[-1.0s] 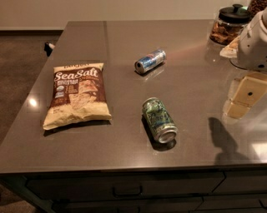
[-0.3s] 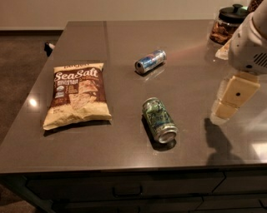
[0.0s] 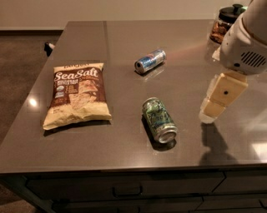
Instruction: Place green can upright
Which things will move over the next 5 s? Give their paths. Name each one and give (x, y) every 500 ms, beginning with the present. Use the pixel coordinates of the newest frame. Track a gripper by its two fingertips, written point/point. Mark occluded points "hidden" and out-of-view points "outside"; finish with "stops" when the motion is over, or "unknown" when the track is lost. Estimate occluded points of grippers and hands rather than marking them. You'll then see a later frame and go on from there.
green can: (160, 120) (160, 120) (160, 120) (160, 120) (160, 120) (160, 120) (160, 120) (161, 119) (166, 115) (165, 108) (165, 96)
robot gripper: (206, 119)/(214, 56) (183, 118)/(206, 61) (159, 119)/(195, 66) (144, 119)/(185, 72) (129, 119)/(176, 78) (133, 120)/(180, 83) (137, 122)/(184, 87) (142, 124)/(184, 94) (153, 122)/(175, 104) (154, 116)/(171, 99) (155, 104)/(170, 88)

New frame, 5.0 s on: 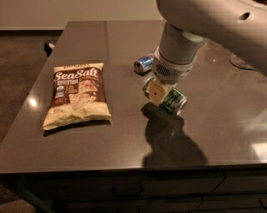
green can: (165, 96) (163, 87) (161, 81) (164, 74) (169, 69) (174, 76) (178, 80) (179, 82) (181, 84) (179, 86) (178, 88)
robot gripper: (155, 104)/(170, 88) (153, 94)/(167, 78) (151, 87)/(164, 71) (155, 80)/(167, 64) (161, 76)/(174, 59) (166, 82)/(179, 66) (169, 87)/(184, 70) (171, 89)/(186, 73) (171, 91)/(188, 75) (168, 98)/(191, 74) (166, 104)/(193, 73)

